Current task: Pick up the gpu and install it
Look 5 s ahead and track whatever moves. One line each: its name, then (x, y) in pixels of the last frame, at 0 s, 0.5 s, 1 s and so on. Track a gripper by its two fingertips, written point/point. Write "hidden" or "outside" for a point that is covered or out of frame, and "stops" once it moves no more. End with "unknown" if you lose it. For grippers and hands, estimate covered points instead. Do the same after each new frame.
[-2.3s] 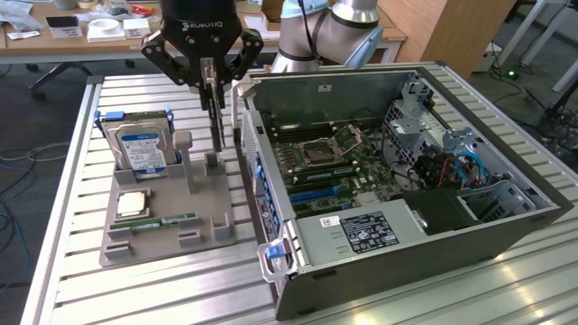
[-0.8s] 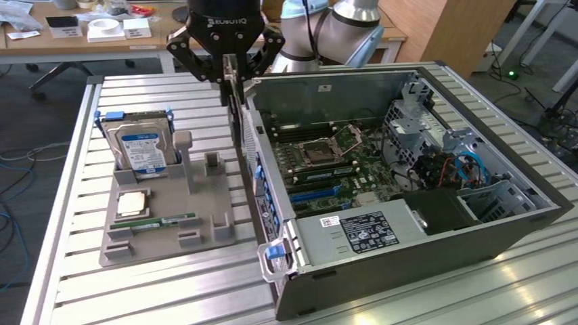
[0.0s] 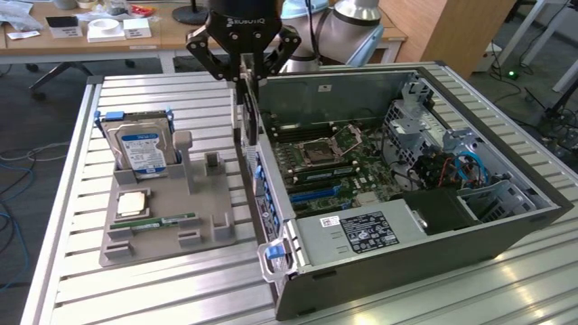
graphics card: (250, 100) (260, 99) (271, 97) (283, 96) (295, 95) (308, 94) (322, 93) (331, 92) (341, 91) (351, 90) (359, 88)
gripper: (251, 103)/(240, 104) (260, 102)/(249, 103) (270, 101)/(259, 102) (281, 100)/(270, 101) (293, 99)/(282, 99) (305, 97)/(295, 98) (318, 96)/(308, 97) (331, 95)/(321, 96) (341, 94)/(332, 95) (350, 93)/(340, 94) (358, 93)/(349, 94)

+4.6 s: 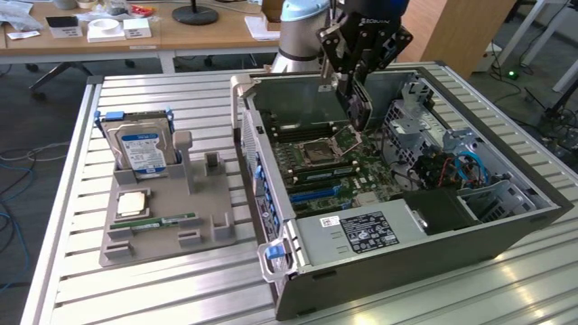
graphics card: (353, 89) (360, 88) (367, 87) (374, 86) (381, 85) (388, 84) (395, 83) (402, 82) (408, 81) (414, 80) (417, 81)
gripper: (352, 93)/(342, 94) (359, 93)/(350, 93) (366, 92)/(357, 93) (374, 91)/(365, 92) (382, 91)/(373, 91) (391, 90)/(382, 91) (400, 89)/(391, 90) (409, 88)/(401, 89) (414, 88)/(406, 89) (419, 87)/(411, 88) (422, 87)/(413, 88)

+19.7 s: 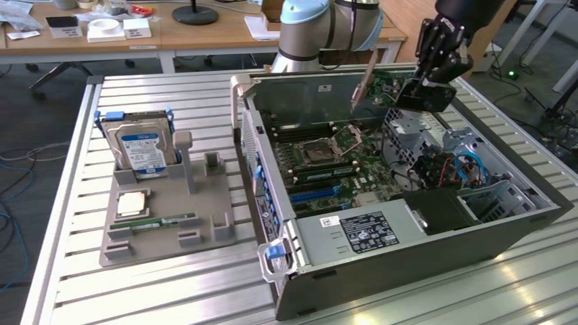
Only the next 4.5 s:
graphics card: (405, 90) (404, 91) (404, 92) (403, 92) (403, 93) (403, 95) (403, 97) (401, 99) (399, 102) (396, 106)
gripper: (413, 91)/(415, 97) (412, 91)/(415, 97) (412, 92)/(415, 98) (411, 92)/(415, 98) (411, 93)/(415, 99) (410, 94)/(415, 100) (410, 95)/(415, 102) (409, 97)/(413, 103) (406, 99)/(411, 105) (403, 102)/(408, 108)

